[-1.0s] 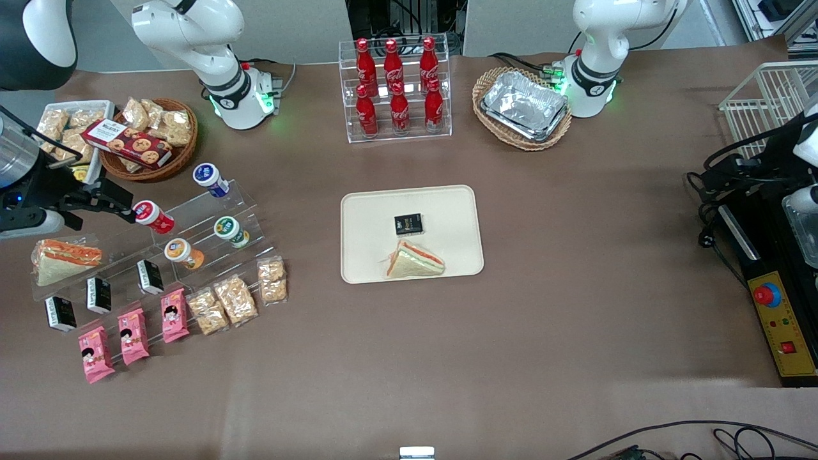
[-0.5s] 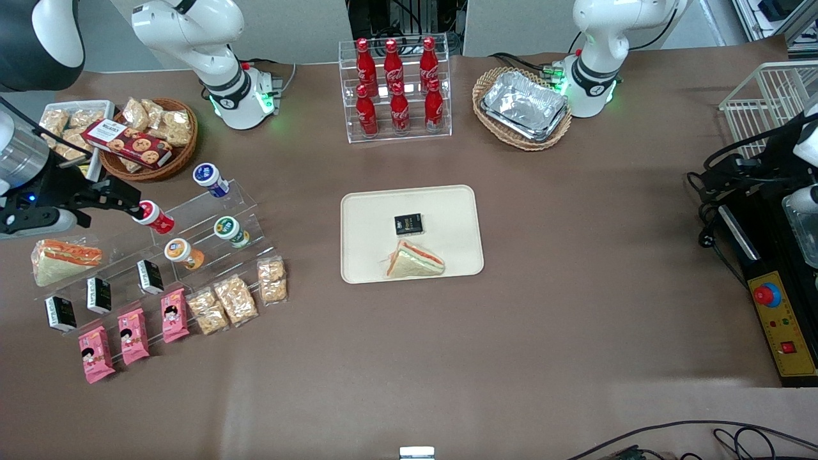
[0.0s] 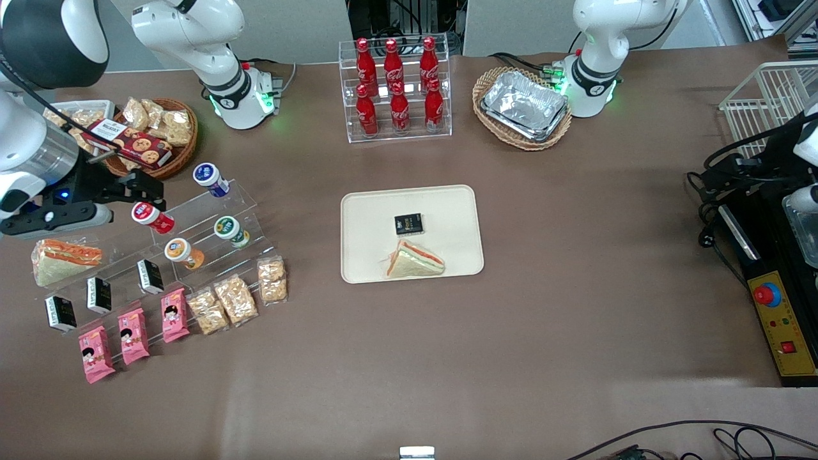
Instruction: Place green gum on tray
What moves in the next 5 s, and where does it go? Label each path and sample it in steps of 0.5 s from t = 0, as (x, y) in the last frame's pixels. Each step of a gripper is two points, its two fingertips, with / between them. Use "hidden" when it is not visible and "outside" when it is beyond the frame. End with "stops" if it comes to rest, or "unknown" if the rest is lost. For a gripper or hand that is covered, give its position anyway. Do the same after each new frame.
green gum bottle: (231, 231) (231, 231) (231, 231) (231, 231) (231, 231) (231, 231) (232, 231) (235, 231) (230, 220) (295, 177) (361, 186)
gripper: (116, 216)/(163, 206) (131, 182)/(175, 172) (161, 187)/(201, 177) (190, 206)/(227, 197) (207, 216)/(242, 207) (213, 226)/(248, 218) (217, 230)/(249, 222) (225, 231)/(246, 225) (216, 219)/(238, 213) (278, 169)/(303, 163) (354, 182)/(375, 179)

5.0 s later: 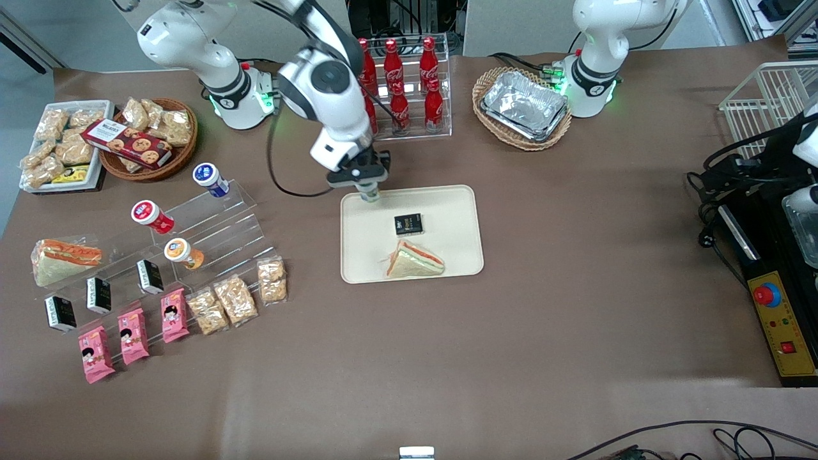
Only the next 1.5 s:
green gum bottle: (367, 188) (370, 206) (364, 211) (364, 211)
gripper: (358, 184)/(379, 181) (362, 206)/(381, 204) (344, 218)/(377, 217) (282, 227)/(322, 227)

